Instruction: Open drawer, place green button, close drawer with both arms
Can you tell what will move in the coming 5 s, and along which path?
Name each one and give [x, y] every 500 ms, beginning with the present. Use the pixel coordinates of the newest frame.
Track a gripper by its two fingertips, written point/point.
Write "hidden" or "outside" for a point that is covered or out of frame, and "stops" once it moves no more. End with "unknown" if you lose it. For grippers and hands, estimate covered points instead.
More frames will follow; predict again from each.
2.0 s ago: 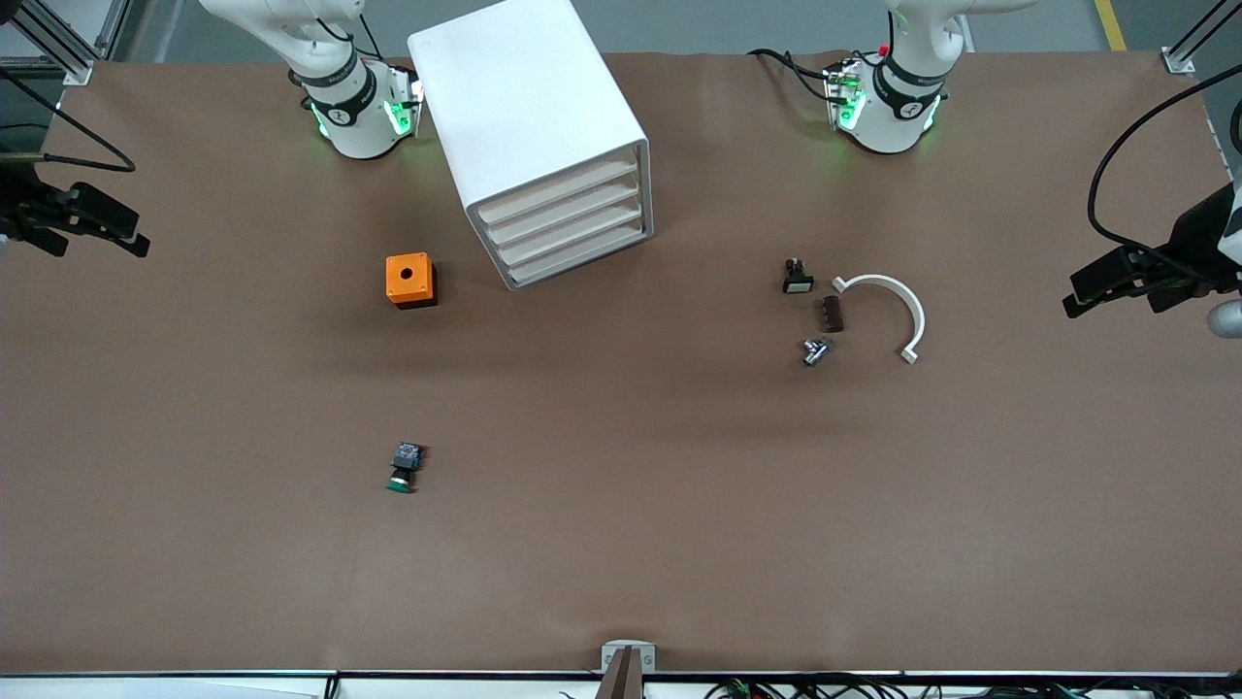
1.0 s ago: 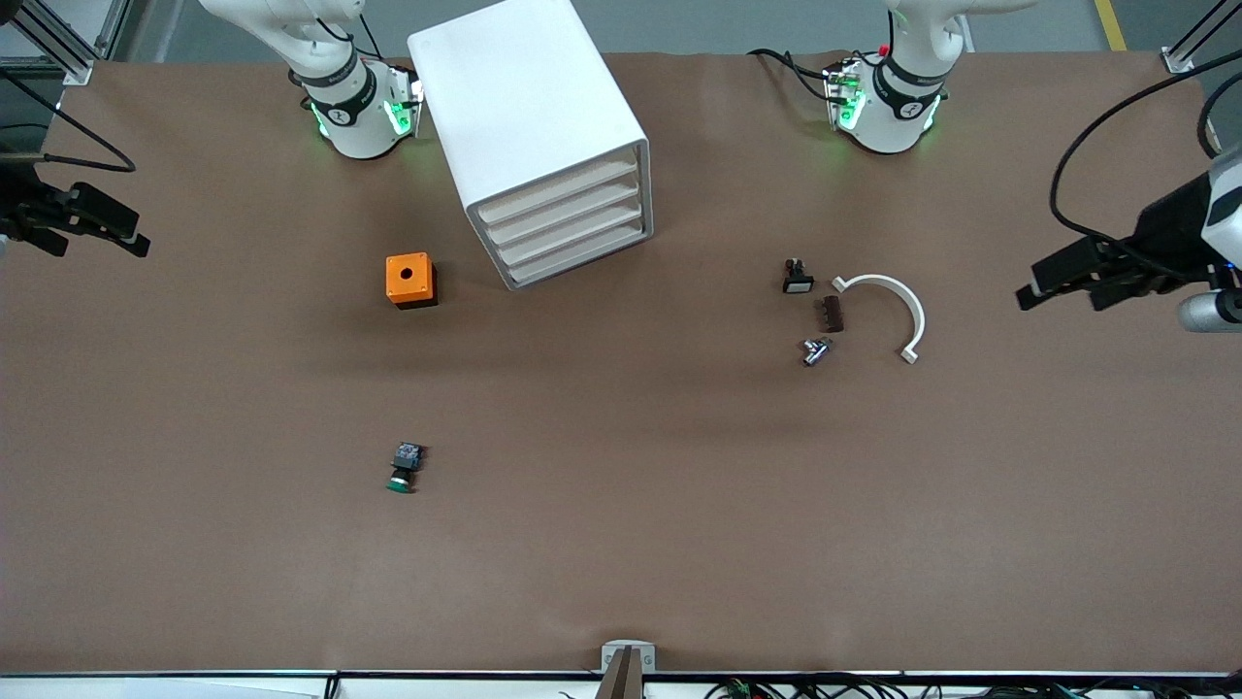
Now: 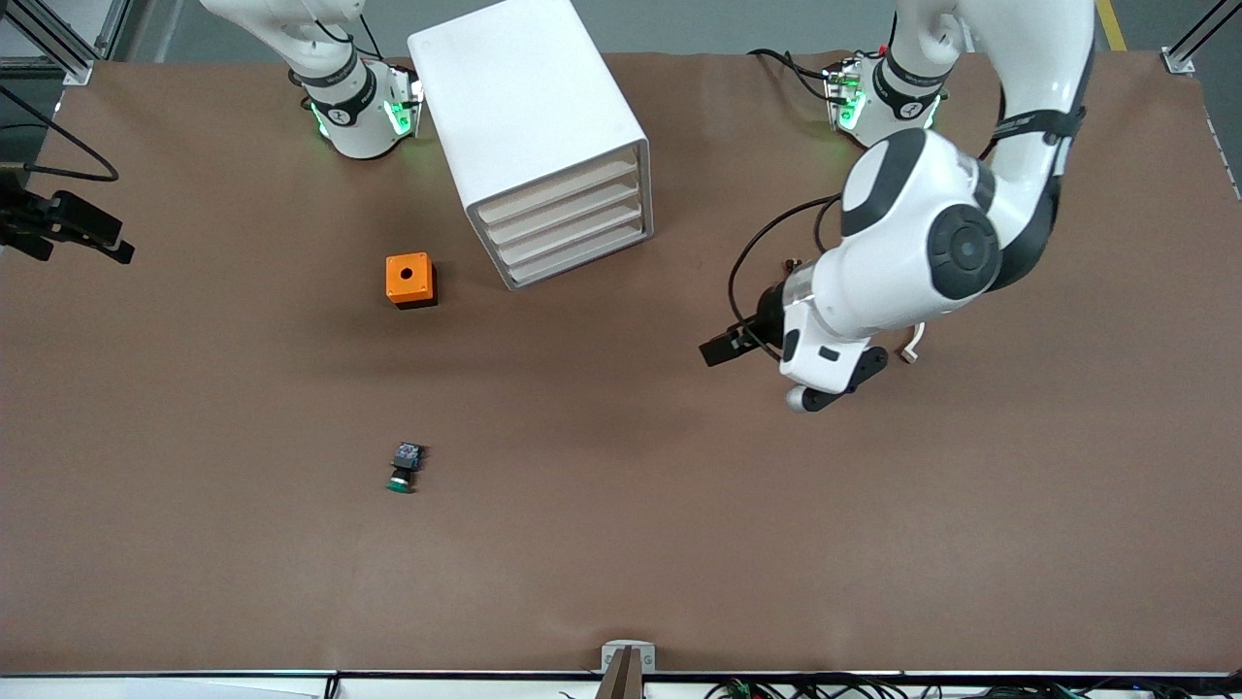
robot's left gripper: [703, 353]/[754, 324] [665, 369]/[708, 332] [627, 370]/[655, 321] [624, 343]/[639, 292] [625, 284]/[634, 240] [624, 263]/[626, 229] [617, 246]/[617, 227] [607, 227]/[607, 209] [603, 200]/[603, 192] [603, 198]/[603, 195] [613, 215]/[612, 213]
robot's right gripper: [54, 255]/[129, 257] [103, 304]/[172, 307] [149, 358]/[216, 362] [270, 399]/[329, 410] [327, 423]/[379, 439] [358, 438]/[407, 456] [375, 441]/[421, 459] [387, 443]/[432, 460] [395, 451]/[423, 462] [399, 456]/[419, 464] [395, 446]/[416, 456]

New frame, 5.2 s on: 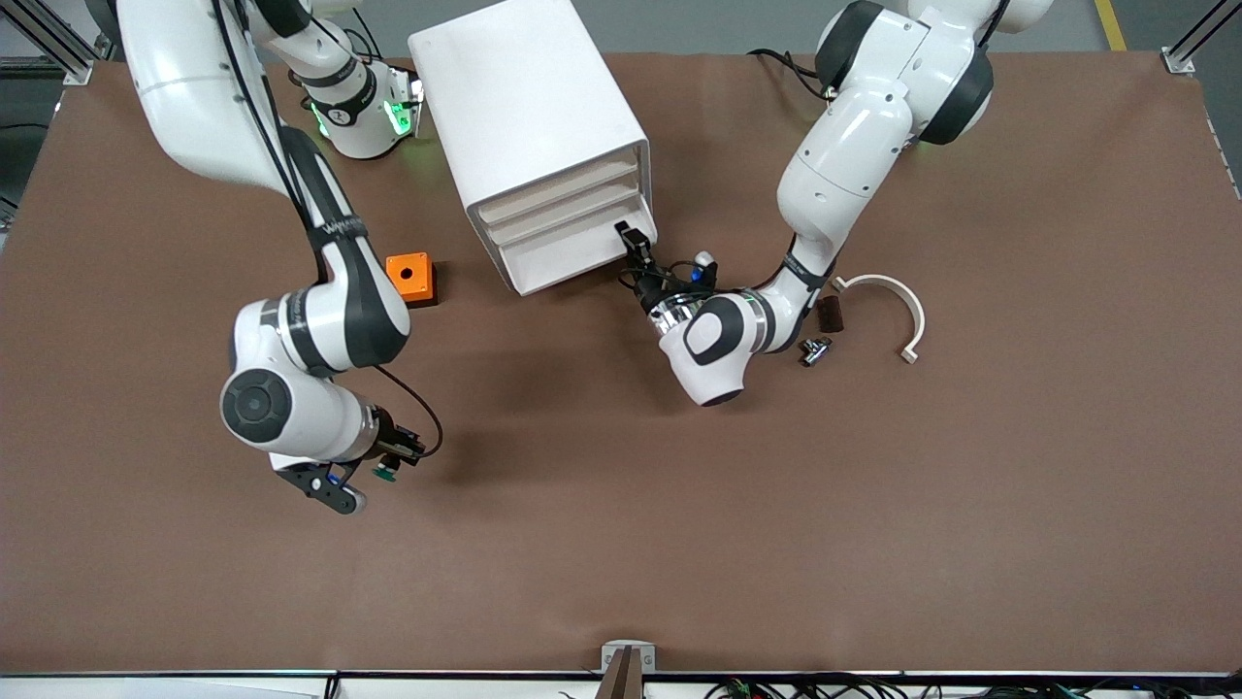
green push button: [392, 460] [445, 394] [499, 348] [554, 302] [602, 263] [614, 259] [615, 261] [608, 262] [606, 262] hidden hidden
white drawer: [561, 221] [576, 249] [578, 251] [579, 254] [580, 256] [580, 256] [580, 256] [580, 256] [580, 256] [580, 256] [575, 247]
robot's left gripper: [618, 225]/[618, 222] [633, 252]/[633, 249] [645, 269]/[644, 265] [646, 288]/[648, 265] [639, 317]/[654, 279] [641, 364]/[667, 316] [644, 405]/[677, 363] [644, 418]/[687, 387] [613, 393]/[660, 368] [587, 354]/[634, 331] [575, 322]/[621, 303]
robot's right gripper: [394, 434]/[415, 446] [454, 367]/[473, 383] [532, 303]/[548, 319] [582, 270]/[597, 286] [598, 251]/[613, 267] [609, 248]/[623, 264] [612, 243]/[637, 273] [554, 269]/[597, 306] [346, 320]/[404, 346] [178, 330]/[242, 343] [89, 334]/[158, 340]

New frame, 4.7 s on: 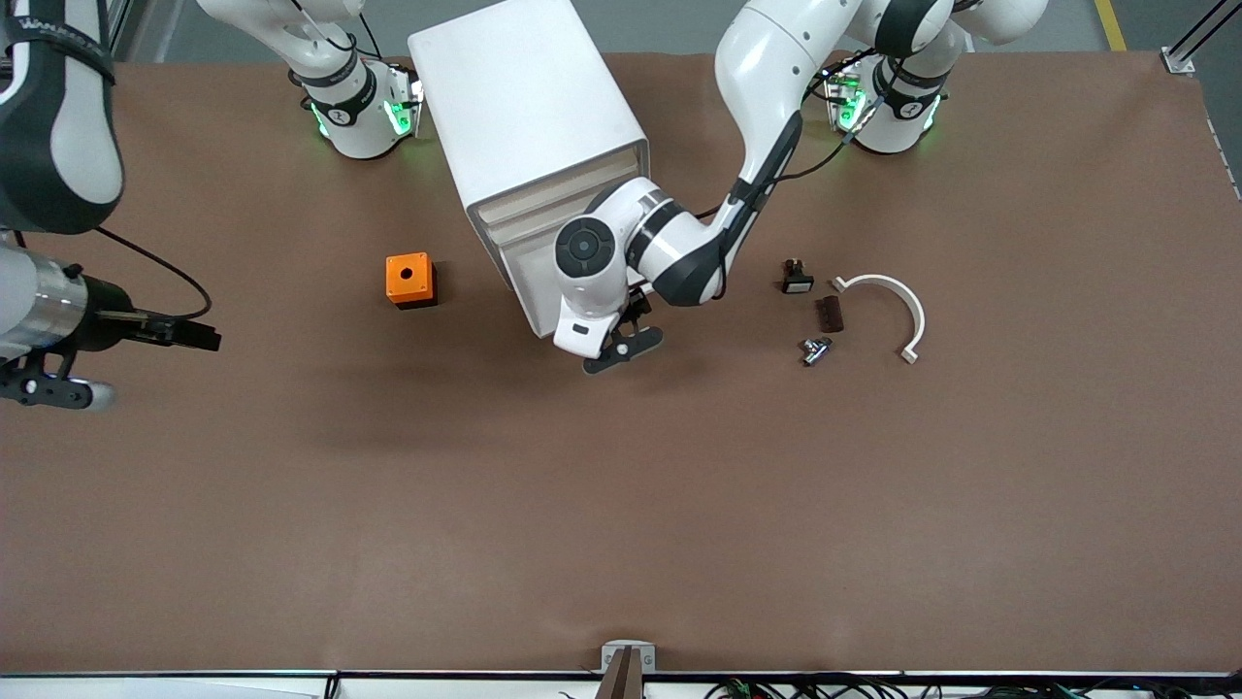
white drawer: [580, 256] [572, 241] [564, 227] [557, 216] stops
robot's left gripper: [582, 340]/[628, 319] [572, 317]/[617, 297] [560, 299]/[605, 279] [543, 279]/[587, 257] [533, 267]/[575, 243] [533, 269]/[575, 244] [543, 305]/[591, 278] [642, 286]/[702, 260] [793, 297]/[861, 280] [927, 303]/[997, 296] [1029, 306]/[1098, 301]
robot's right gripper: [145, 332]/[211, 342] [79, 333]/[149, 339] [67, 327]/[140, 332] [89, 310]/[159, 312] [109, 305]/[185, 303] [84, 291]/[153, 293] [67, 264]/[145, 264] [74, 252]/[152, 252] [80, 252]/[157, 252] stops

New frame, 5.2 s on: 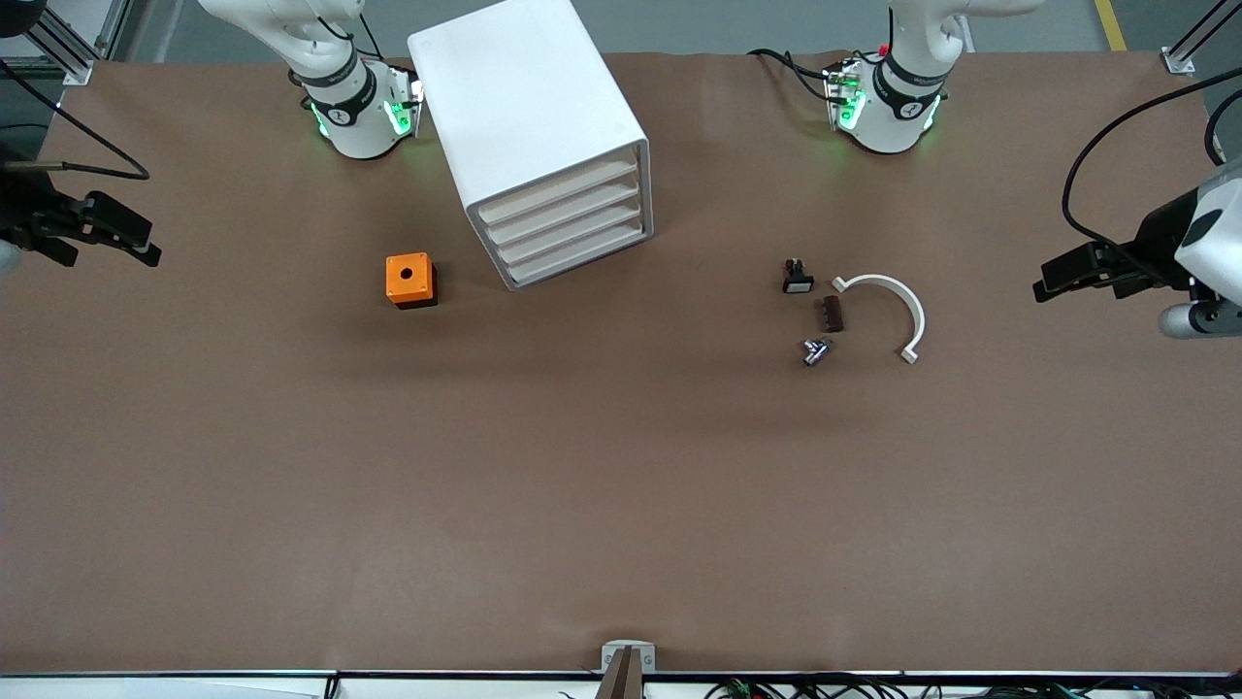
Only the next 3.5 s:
robot's left gripper: [1039, 294]/[1111, 291] [1056, 279]/[1133, 276] [1041, 276]/[1119, 276] [1046, 286]/[1122, 284] [1065, 295]/[1139, 290] [1071, 304]/[1148, 299] [1084, 320]/[1165, 314] [1081, 320]/[1162, 314]

